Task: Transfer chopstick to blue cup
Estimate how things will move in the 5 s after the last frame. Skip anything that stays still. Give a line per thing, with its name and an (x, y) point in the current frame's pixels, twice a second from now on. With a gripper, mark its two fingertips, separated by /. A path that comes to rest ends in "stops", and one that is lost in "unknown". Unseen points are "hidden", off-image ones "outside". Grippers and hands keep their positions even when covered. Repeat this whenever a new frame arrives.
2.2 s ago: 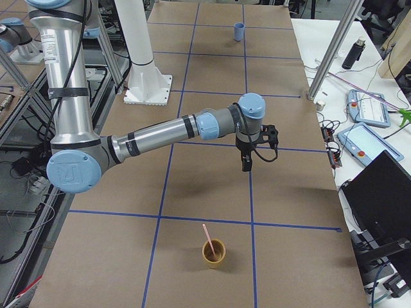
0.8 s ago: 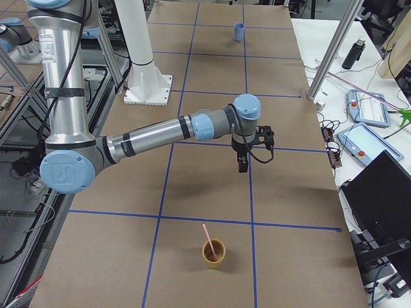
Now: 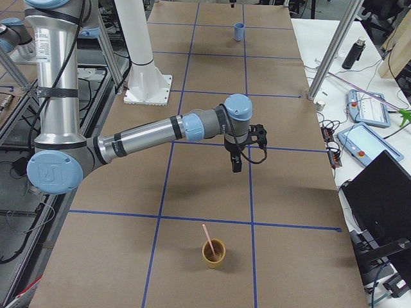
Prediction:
blue cup: (239, 31) (239, 31) (239, 31) (239, 31) (241, 31) (243, 31) (243, 35) (239, 60) (234, 78) (230, 86) (230, 86)
robot's left gripper: (234, 4)/(232, 9) (232, 13)/(231, 19) (235, 18)/(234, 24) (238, 20)/(238, 26) (238, 22)/(239, 27) (239, 29)/(239, 30) (243, 30)/(243, 30) (237, 56)/(237, 56) (232, 77)/(232, 77) (229, 82)/(229, 82) (229, 81)/(229, 84)
robot's right gripper: (232, 152)/(235, 171) (231, 151)/(233, 170) (231, 151)/(233, 171) (231, 151)/(233, 170) (230, 151)/(233, 171) (230, 151)/(233, 171) (230, 151)/(233, 171) (229, 169)/(231, 191) (217, 191)/(218, 216) (201, 200)/(200, 225) (193, 208)/(190, 233)

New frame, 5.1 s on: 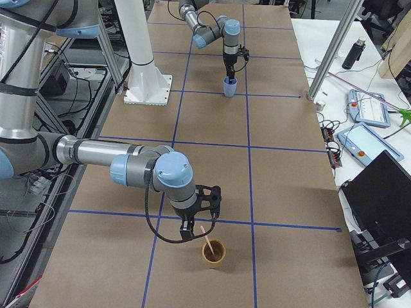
pink chopstick: (209, 243) (211, 241) (213, 240) (215, 237) (217, 224) (212, 205) (213, 177) (220, 138) (228, 98) (233, 73) (231, 72)
yellow-brown cup: (214, 253) (216, 247) (218, 241) (219, 237) stops
robot's left gripper: (228, 79)/(230, 84) (229, 75)/(232, 83) (230, 74)/(233, 82) (230, 73)/(232, 81) (230, 73)/(232, 81) (230, 73)/(232, 81) (229, 70)/(232, 77) (233, 55)/(236, 60) (238, 34)/(239, 39) (239, 28)/(240, 32) (239, 27)/(240, 31)
robot's right gripper: (195, 209)/(192, 235) (204, 217)/(203, 241) (206, 229)/(205, 243) (208, 231)/(208, 233) (207, 216)/(207, 218) (199, 191)/(199, 193) (208, 166)/(208, 168) (232, 121)/(232, 123) (233, 77)/(233, 78) (228, 60)/(228, 61) (225, 57)/(225, 58)

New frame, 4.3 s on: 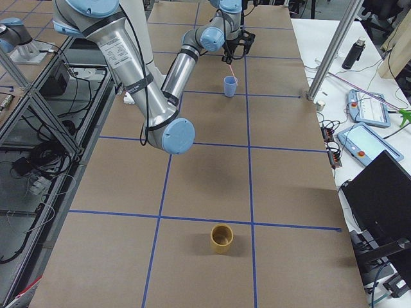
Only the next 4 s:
pink chopstick: (233, 74) (232, 73) (230, 71) (228, 73) (225, 79) hidden hidden hidden (224, 80)
robot's left gripper: (239, 28)/(240, 33) (239, 27)/(240, 31) (239, 27)/(240, 31) (240, 27)/(240, 31) (239, 27)/(240, 31) (239, 22)/(239, 27) (240, 12)/(239, 17) (243, 2)/(240, 8) (243, 1)/(240, 7)
robot's right gripper: (230, 64)/(229, 65) (226, 56)/(226, 58) (226, 58)/(225, 60) (228, 63)/(227, 65) (235, 57)/(229, 68) (245, 76)/(238, 92) (245, 125)/(243, 143) (238, 168)/(241, 189) (237, 172)/(241, 193)

